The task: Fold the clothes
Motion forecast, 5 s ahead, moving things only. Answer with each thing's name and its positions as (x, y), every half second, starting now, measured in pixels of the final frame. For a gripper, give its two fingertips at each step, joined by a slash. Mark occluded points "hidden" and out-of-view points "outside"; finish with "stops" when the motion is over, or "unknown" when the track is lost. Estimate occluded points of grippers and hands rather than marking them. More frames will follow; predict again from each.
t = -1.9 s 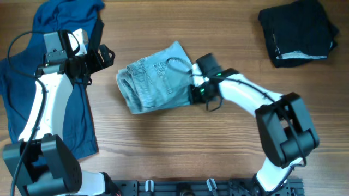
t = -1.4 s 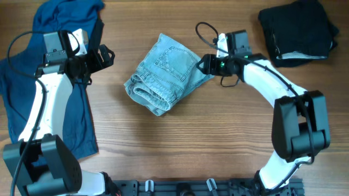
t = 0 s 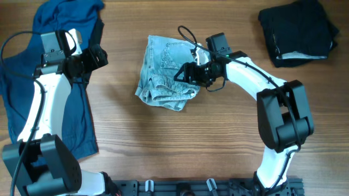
folded light blue denim shorts: (171, 72) (203, 53) (211, 48) (212, 48) (212, 47) (213, 45) (216, 42) (216, 42) (213, 34) (249, 9) (298, 1)
folded black garment: (298, 33) (298, 33) (298, 33) (298, 33) (298, 33) (298, 33) (298, 33) (298, 33) (298, 33) (303, 33) (305, 33)
robot's right gripper: (176, 79)/(189, 82) (206, 56)/(223, 59) (211, 56)/(221, 80) (207, 58)/(213, 79) (208, 71)/(213, 77) (222, 69)/(223, 69) (229, 57)/(242, 72) (222, 53)/(232, 71) (225, 51)/(226, 51) (281, 1)/(282, 2) outside

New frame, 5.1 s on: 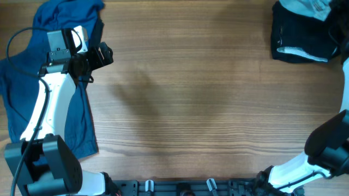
folded light blue denim shorts: (308, 0) (311, 28) (313, 31) stops
robot's left gripper: (88, 59)/(111, 51) (88, 59)/(111, 51) (88, 59)/(111, 51) (88, 59)/(111, 51) (88, 59)/(111, 51) (88, 59)/(111, 51) (88, 59)/(111, 51) (88, 59)/(111, 51) (81, 55)/(107, 47) (69, 75)/(102, 74) (85, 103)/(114, 103)
robot's right gripper: outside (312, 33)/(314, 40) (325, 37)/(337, 61) (266, 34)/(287, 35) (245, 32)/(264, 33) (244, 81)/(275, 69) (241, 104)/(269, 98) stops

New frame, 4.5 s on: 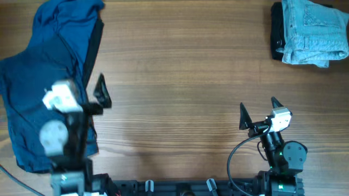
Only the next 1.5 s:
robot's left gripper: (69, 75)/(102, 74) (85, 103)/(114, 103) (87, 106)/(115, 105) (87, 106)/(115, 105)

